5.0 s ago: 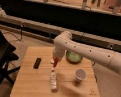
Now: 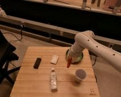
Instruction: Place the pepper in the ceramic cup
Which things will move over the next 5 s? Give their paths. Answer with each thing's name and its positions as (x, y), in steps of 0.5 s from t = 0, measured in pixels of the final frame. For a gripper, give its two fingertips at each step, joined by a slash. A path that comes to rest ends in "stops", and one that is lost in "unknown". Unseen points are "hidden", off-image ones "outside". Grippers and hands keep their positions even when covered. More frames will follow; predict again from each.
red pepper: (69, 63) (70, 63) (71, 64) (72, 65) (74, 66) (76, 67) (77, 68) (79, 69) (79, 69) (80, 70) (83, 72)
robot's right gripper: (70, 61)/(69, 61) (71, 62)/(70, 62) (72, 63)/(71, 63) (73, 64)/(72, 63) (74, 64)/(74, 64) (76, 65)/(76, 65) (78, 66)/(77, 66) (79, 67)/(79, 67) (80, 68)/(79, 67) (80, 68)/(79, 68) (84, 70)/(83, 70)

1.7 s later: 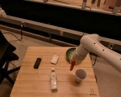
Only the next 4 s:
red pepper: (73, 65) (74, 66) (76, 67) (78, 68) (79, 69) (79, 69) (81, 71) (84, 72) (83, 73)
robot's right gripper: (73, 64)/(73, 64) (75, 65)/(74, 64) (77, 66)/(77, 65) (79, 67)/(78, 66) (79, 67)/(79, 67) (80, 68)/(79, 67) (81, 69)/(80, 69) (86, 72)/(82, 69) (90, 74)/(78, 67)

